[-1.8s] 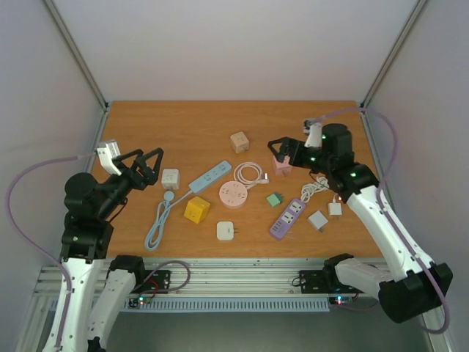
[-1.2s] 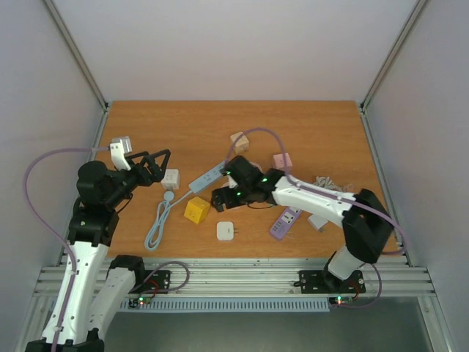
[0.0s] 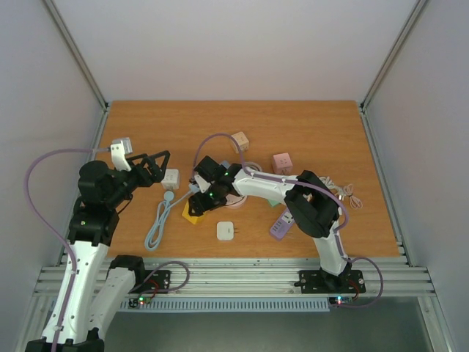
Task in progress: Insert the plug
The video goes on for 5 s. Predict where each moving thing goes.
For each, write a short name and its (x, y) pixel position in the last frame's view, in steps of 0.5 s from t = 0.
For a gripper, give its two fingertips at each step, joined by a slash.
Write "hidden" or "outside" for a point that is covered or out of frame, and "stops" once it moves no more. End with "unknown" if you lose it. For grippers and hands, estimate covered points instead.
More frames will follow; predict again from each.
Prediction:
yellow cube socket: (195, 210) (204, 184) (213, 161) (219, 160) (224, 159) stops
robot's left gripper: (147, 155)/(168, 153) (152, 154)/(170, 150) (167, 156)/(182, 149) (157, 162)/(176, 155) (153, 165)/(174, 159) (154, 166)/(175, 159) stops
robot's right gripper: (189, 215)/(204, 209) (192, 191)/(207, 188) (213, 164)/(229, 163) (216, 165)/(230, 158) (220, 166)/(233, 157) (219, 166)/(232, 157) stops

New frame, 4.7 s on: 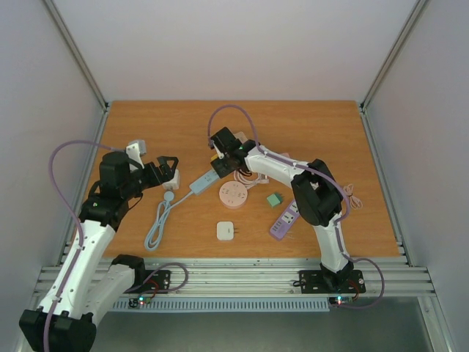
pink cube socket: (282, 164) (282, 164) (282, 164) (282, 164) (282, 164) (248, 149) (227, 172) (224, 179) (220, 172) (213, 169) (208, 177)
robot's left gripper: (156, 166)/(177, 159) (155, 166)/(177, 159) (154, 166)/(176, 159) (155, 167)/(177, 160) (157, 167)/(178, 160) (175, 158)/(191, 157) (207, 168)/(212, 169) (217, 177)/(220, 179) (204, 169)/(214, 167) (201, 171)/(212, 166) (203, 177)/(215, 171)
robot's right gripper: (218, 170)/(231, 161) (219, 171)/(240, 159) (262, 144)/(289, 143) (273, 162)/(297, 162) (274, 166)/(289, 165) (247, 148)/(257, 146) (225, 176)/(226, 172) (226, 184)/(226, 179) (226, 181)/(237, 166) (205, 186)/(220, 164) (205, 191)/(211, 174)

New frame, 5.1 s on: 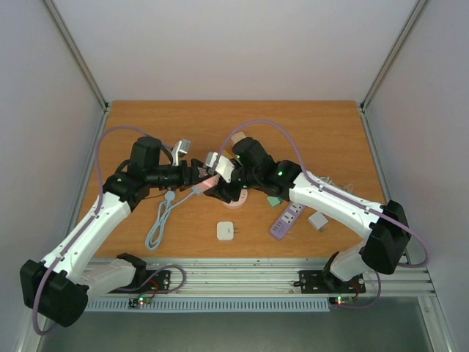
pink cube socket: (207, 178) (198, 178) (197, 176) (202, 175) (205, 174) stops
robot's left gripper: (205, 178)/(216, 172) (192, 176)/(205, 171) (185, 178)/(200, 171) (192, 174)/(207, 167) (196, 174)/(210, 165) stops
robot's right gripper: (205, 193)/(211, 176) (209, 187)/(225, 163) (251, 170)/(280, 167) (269, 171)/(298, 174) (271, 173)/(300, 177) (273, 172)/(302, 177) stops

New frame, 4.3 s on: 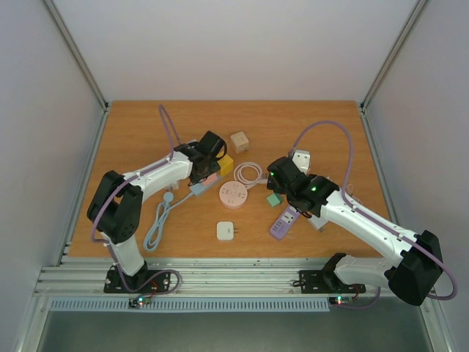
robot's left gripper: (198, 175)/(212, 166) (198, 176)/(211, 166) (198, 177)/(211, 166) (197, 177)/(208, 165) (198, 176)/(210, 166) (199, 179)/(211, 168) (199, 178)/(212, 168) (200, 178)/(213, 169) (199, 179)/(215, 169) (196, 173)/(215, 166) (202, 180)/(219, 177)
robot's right gripper: (274, 174)/(303, 179) (274, 175)/(303, 180) (274, 175)/(303, 180) (275, 175)/(303, 181) (275, 175)/(304, 180) (275, 175)/(304, 181) (276, 176)/(304, 182) (277, 177)/(306, 183) (279, 175)/(307, 181) (275, 177)/(304, 181) (286, 194)/(312, 202)

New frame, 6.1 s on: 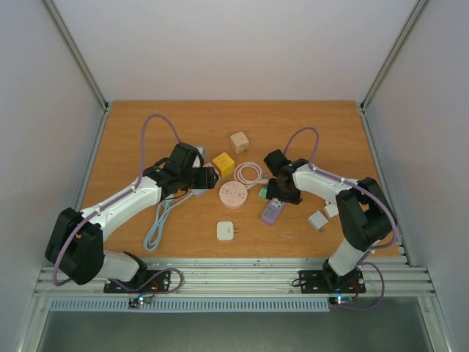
white rectangular charger: (318, 221) (317, 221) (317, 221) (312, 219) (292, 201) (253, 176) (251, 175) (251, 175) (253, 184) (248, 181) (243, 200)
robot's left gripper: (201, 177)/(218, 177) (200, 176)/(217, 175) (202, 173)/(219, 173) (203, 174)/(220, 174) (207, 174)/(226, 173) (228, 178)/(242, 181) (241, 175)/(253, 177) (249, 174)/(254, 176) (249, 183)/(253, 188) (244, 180)/(244, 188) (239, 197)/(238, 205)
robot's right gripper: (271, 196)/(288, 199) (291, 187)/(317, 194) (308, 212)/(330, 224) (306, 213)/(319, 221) (285, 195)/(296, 202) (247, 171)/(255, 178) (246, 167)/(253, 177) (248, 167)/(254, 179) (249, 168)/(270, 168) (255, 199)/(265, 179) (248, 210)/(250, 187)

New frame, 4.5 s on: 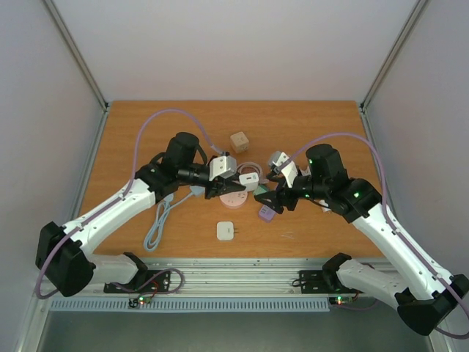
white rectangular charger: (248, 181) (243, 200) (242, 202) (236, 185) (230, 167) (227, 158) (225, 155) stops
robot's left gripper: (244, 180)/(244, 188) (239, 197)/(238, 205) (238, 199)/(236, 207) (228, 165)/(238, 192) (156, 141)/(188, 141) (158, 157)/(187, 155) stops
robot's right gripper: (255, 199)/(265, 179) (248, 209)/(250, 187) (242, 208)/(242, 201) (238, 194)/(239, 186) (224, 165)/(230, 161) (222, 160)/(228, 156) (222, 161)/(228, 157) (221, 160)/(227, 156) (223, 161)/(229, 157) stops

